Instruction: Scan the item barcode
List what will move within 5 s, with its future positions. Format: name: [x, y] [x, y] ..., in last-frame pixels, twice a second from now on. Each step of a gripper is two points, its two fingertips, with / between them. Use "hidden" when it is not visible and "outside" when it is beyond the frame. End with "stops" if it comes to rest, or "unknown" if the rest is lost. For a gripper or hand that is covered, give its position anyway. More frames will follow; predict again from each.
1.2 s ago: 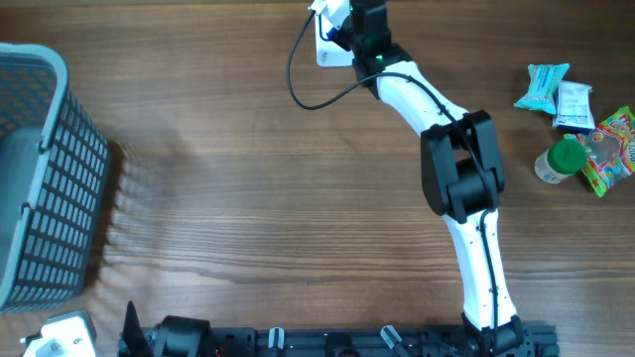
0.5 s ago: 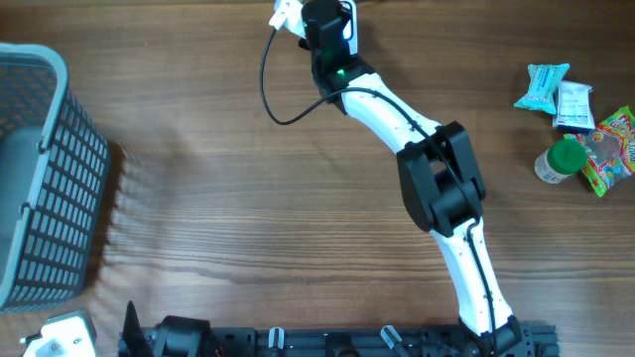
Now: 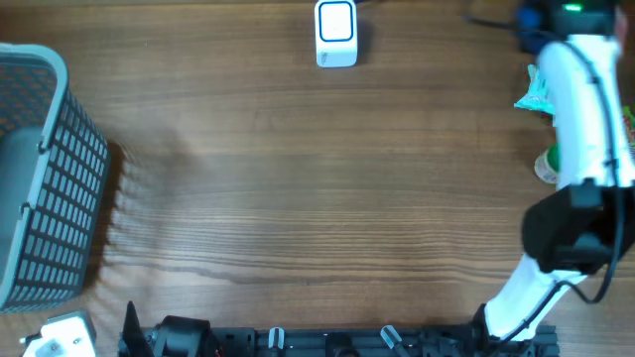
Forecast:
small pink and white packet: [615, 24] [613, 178] [629, 198] stops
robot's left gripper: [51, 330]/[129, 307] [52, 330]/[129, 307] [52, 330]/[129, 307] [52, 330]/[129, 307] [52, 330]/[129, 307] [52, 330]/[129, 307] [52, 330]/[129, 307] [52, 330]/[129, 307] [91, 234]/[163, 225] [150, 190]/[206, 184] [151, 193]/[204, 185]
robot's right gripper: [619, 27]/[621, 27] outside outside [624, 60]/outside [556, 124]/[632, 125] [479, 175]/[537, 165] [458, 182]/[507, 180] stops

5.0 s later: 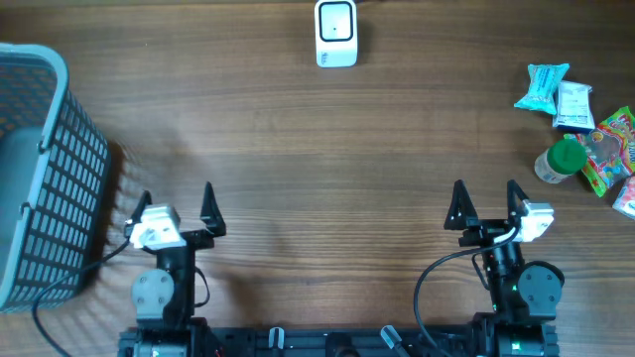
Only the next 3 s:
robot's left gripper: [151, 193]/[204, 185] [161, 192]/[214, 189] stops

